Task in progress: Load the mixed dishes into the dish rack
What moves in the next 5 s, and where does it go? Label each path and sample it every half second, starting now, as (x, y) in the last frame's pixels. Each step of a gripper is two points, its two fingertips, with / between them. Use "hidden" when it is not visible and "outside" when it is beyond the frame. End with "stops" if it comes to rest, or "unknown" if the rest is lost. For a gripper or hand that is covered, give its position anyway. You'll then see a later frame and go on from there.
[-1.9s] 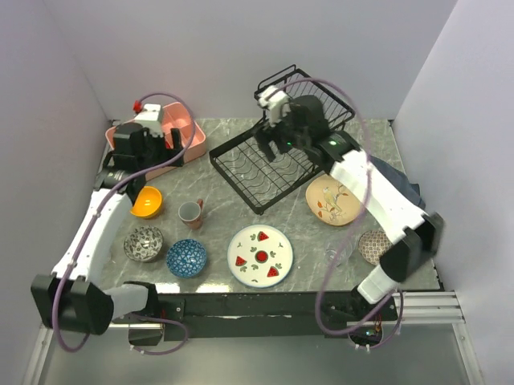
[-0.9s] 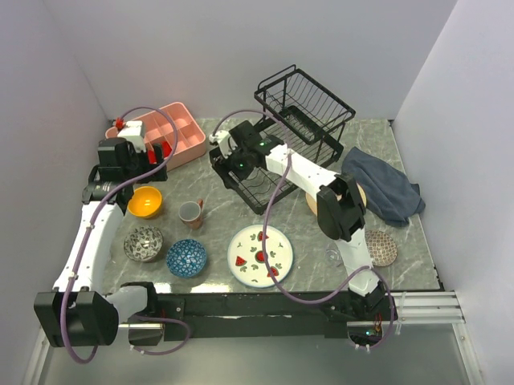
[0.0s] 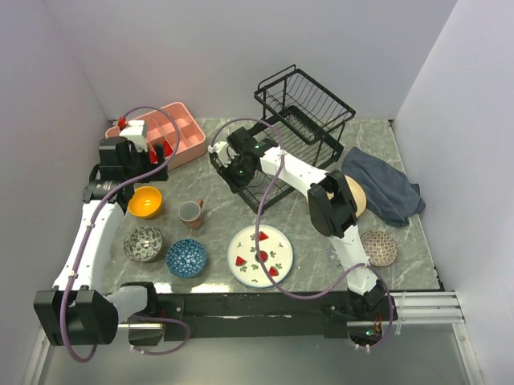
black wire dish rack: (281, 143) (279, 146) (273, 150) (271, 146) (274, 143) stops
pink ceramic mug: (191, 213) (191, 213) (191, 213) (191, 213) (191, 213) (191, 213) (191, 213) (190, 208) (199, 185) (227, 170) (250, 173)
robot's left gripper: (137, 166)/(166, 166) (135, 168)/(165, 168) (137, 176)/(166, 176) (143, 179)/(171, 181) (146, 178)/(174, 180) (181, 202)/(196, 213) (186, 211)/(198, 222) (194, 216)/(195, 218) (195, 181)/(195, 181) (224, 169)/(224, 169) (240, 173)/(240, 173)
robot's right gripper: (233, 192)/(238, 186) (252, 204)/(252, 204) (261, 219)/(261, 219) (270, 214)/(270, 214) (279, 209)/(279, 209) (282, 202)/(288, 186) (279, 203)/(288, 190) (277, 202)/(287, 188) (271, 170)/(283, 160) (269, 166)/(270, 171) (269, 169)/(267, 178)

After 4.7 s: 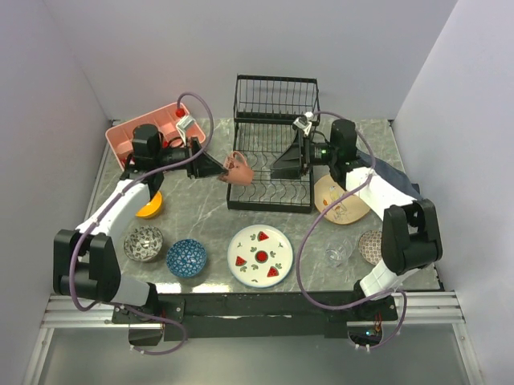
pink ceramic mug: (238, 170) (253, 172) (258, 168) (260, 168) (265, 168) (273, 168) (278, 168) (287, 174) (286, 174) (285, 172) hidden
robot's left gripper: (228, 170)/(228, 170) (242, 171)/(242, 171) (249, 166)/(249, 166) (251, 166)/(251, 166) (243, 165)/(245, 168) (208, 163)/(217, 170) (194, 171)/(205, 181) (189, 178)/(201, 188) stops
robot's right gripper: (270, 167)/(270, 175) (267, 171)/(265, 181) (265, 171)/(263, 181) (265, 173)/(264, 181) (269, 167)/(271, 172) (280, 184)/(290, 176) (288, 176)/(292, 161) (294, 179)/(296, 164) (292, 176)/(294, 161) (289, 170)/(292, 154) (289, 172)/(295, 148)

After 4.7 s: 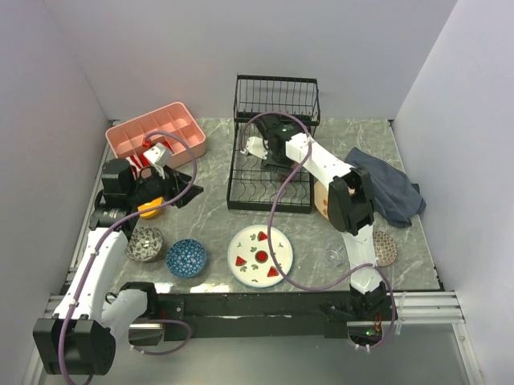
pink ceramic mug: (285, 171) hidden hidden hidden (284, 132) stops
robot's left gripper: (191, 177)/(202, 188) (191, 176)/(203, 187) (192, 181)/(203, 191) (192, 185)/(203, 195) (191, 187)/(202, 196) (191, 186)/(203, 193) (198, 185)/(210, 185) (198, 180)/(209, 180) (192, 170)/(208, 173) (200, 181)/(215, 189) (200, 181)/(215, 189)
robot's right gripper: (290, 171)/(293, 154) (289, 171)/(295, 148) (293, 187)/(293, 187) (287, 178)/(287, 178) (294, 155)/(294, 155) (295, 151)/(295, 151) (290, 141)/(290, 141) (294, 148)/(294, 148) (296, 172)/(306, 155) (323, 242)/(329, 230) (322, 251)/(328, 238)

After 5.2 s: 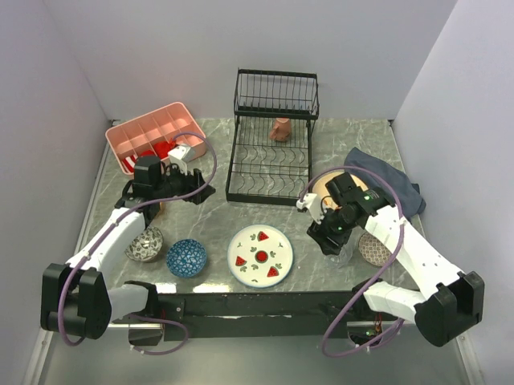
large clear faceted glass: (338, 252) (333, 251) (321, 238) (264, 183) (247, 161) (233, 152) (236, 152) (240, 156) (235, 157) stops
robot's left gripper: (200, 181)/(214, 189) (200, 182)/(214, 190) (209, 178)/(224, 186) (221, 175)/(228, 175) (211, 161)/(213, 154) (216, 163)/(218, 153) (219, 161)/(218, 149) (222, 161)/(219, 147) (227, 163)/(225, 150) (229, 164)/(227, 152) (228, 165)/(228, 155)
robot's right gripper: (324, 253)/(330, 239) (329, 261)/(333, 252) (320, 239)/(320, 239) (268, 173)/(268, 173) (256, 150)/(256, 150) (246, 145)/(246, 145) (250, 145)/(250, 145) (252, 151)/(252, 151) (247, 151)/(247, 151) stops

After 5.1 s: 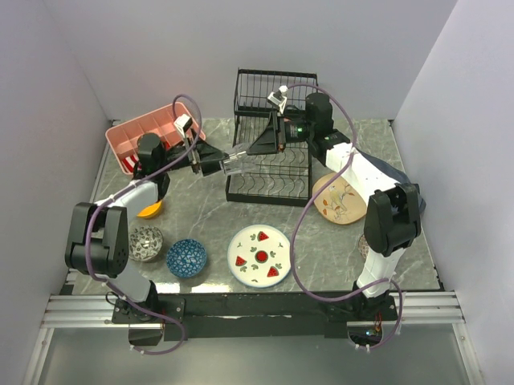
large clear faceted glass: (238, 160) (243, 158) (249, 162) (250, 166) (250, 165) (250, 164) (251, 164) (251, 164) hidden hidden (253, 131)
robot's left gripper: (228, 164)/(229, 156) (232, 157)/(242, 159) (244, 150)/(255, 165) (246, 164)/(250, 182) (247, 158)/(251, 176) (252, 146)/(258, 170) (236, 132)/(250, 161) (190, 184)/(190, 184) (169, 180)/(169, 180) (170, 181)/(170, 181) (163, 181)/(163, 181)
robot's right gripper: (246, 151)/(247, 153) (280, 158)/(287, 158) (292, 187)/(304, 179) (298, 197)/(311, 187) (300, 199)/(313, 189) (301, 198)/(315, 189) (299, 202)/(310, 190) (270, 191)/(270, 191) (251, 169)/(251, 169) (247, 150)/(247, 150) (246, 135)/(246, 135)

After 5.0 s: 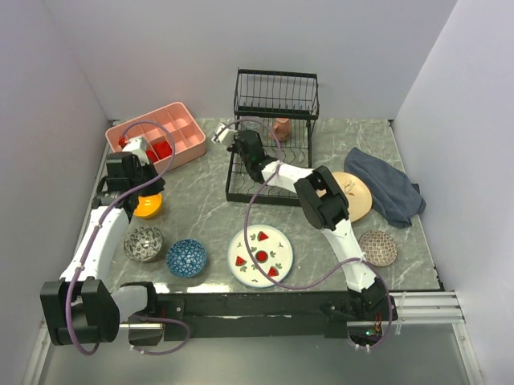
small clear glass: hidden hidden (100, 253) hidden hidden hidden hidden (158, 168) (209, 152) (224, 157) (231, 158)
robot's left gripper: (163, 181)/(163, 181) (147, 180)/(169, 178) (113, 194)/(137, 201) (100, 238)/(122, 241) (99, 246)/(113, 246) (101, 249)/(111, 248) (101, 238)/(101, 238) (160, 175)/(160, 175) (206, 158)/(206, 158) (215, 161)/(215, 162) (222, 162)/(222, 162)
robot's right gripper: (246, 135)/(246, 135) (249, 146)/(255, 138) (221, 165)/(234, 143) (240, 218)/(248, 196) (242, 219)/(251, 196) (242, 219)/(250, 196) (241, 214)/(251, 191) (252, 151)/(268, 144) (252, 160)/(260, 165) (242, 156)/(249, 164) (236, 154)/(241, 163)

